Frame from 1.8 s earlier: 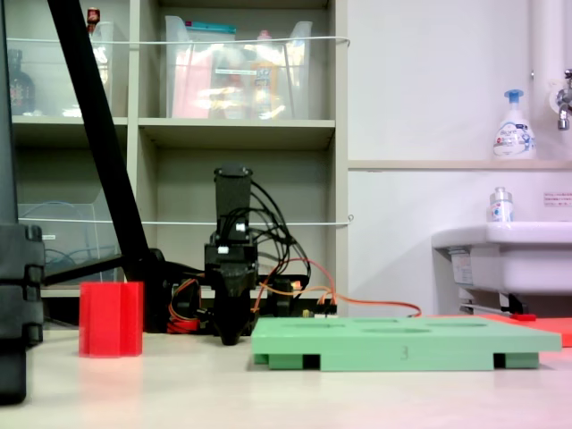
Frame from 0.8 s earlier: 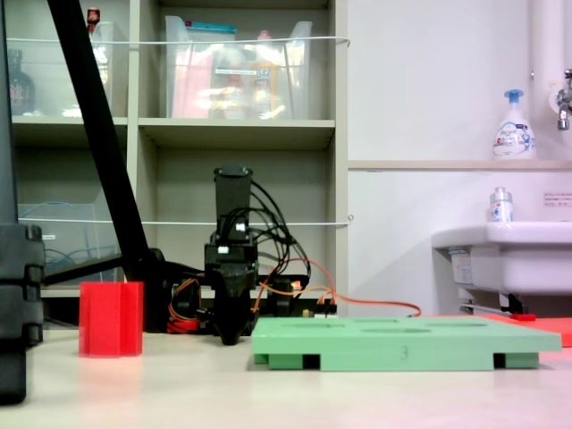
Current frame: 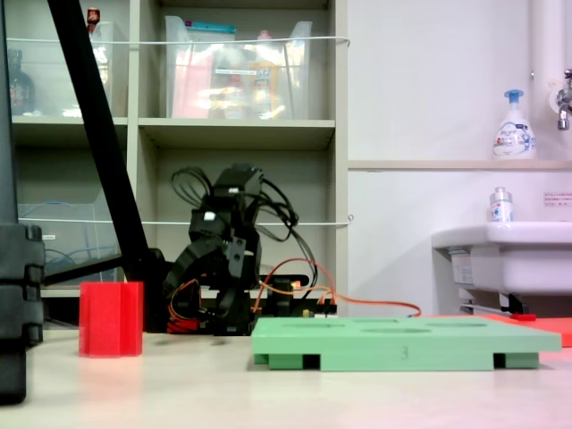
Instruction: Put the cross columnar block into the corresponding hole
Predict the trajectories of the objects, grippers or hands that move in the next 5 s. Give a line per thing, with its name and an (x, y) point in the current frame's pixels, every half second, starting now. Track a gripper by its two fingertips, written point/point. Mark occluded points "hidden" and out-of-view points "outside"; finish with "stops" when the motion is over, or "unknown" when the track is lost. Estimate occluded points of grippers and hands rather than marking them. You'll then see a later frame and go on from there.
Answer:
red cross-shaped block: (111, 319) (111, 319) (111, 319) (111, 319) (111, 319) (113, 318) (119, 314) (223, 273) (295, 261) (311, 280) (313, 284)
black robot gripper: (165, 296)/(222, 320) (150, 221)/(226, 247) (109, 224)/(198, 264) (89, 253)/(178, 292) (70, 282)/(158, 321) (70, 296)/(150, 326) (86, 295)/(156, 313) (191, 256)/(260, 267) (264, 245)/(333, 251) (280, 263)/(349, 270) (282, 266)/(352, 274)

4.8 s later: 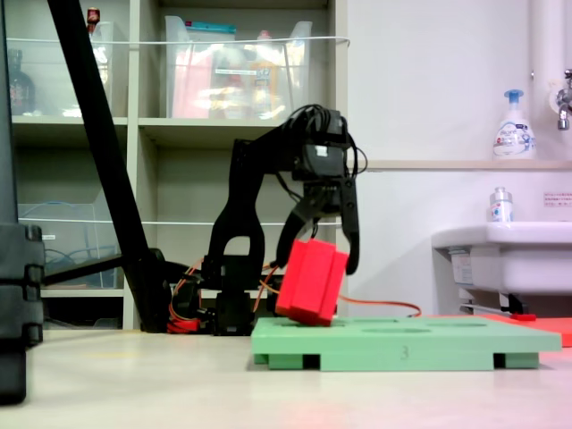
red cross-shaped block: (312, 282) (315, 287) (318, 291) (320, 299) (321, 303) (317, 313) (313, 319) stops
black robot gripper: (281, 265)/(350, 273) (284, 269)/(354, 277) (288, 274)/(358, 282) (290, 281)/(360, 291) (290, 285)/(360, 295) (276, 304)/(353, 311) (266, 224)/(352, 245) (238, 153)/(305, 164) (207, 214)/(241, 225) (227, 331)/(237, 339) (232, 341)/(236, 342)

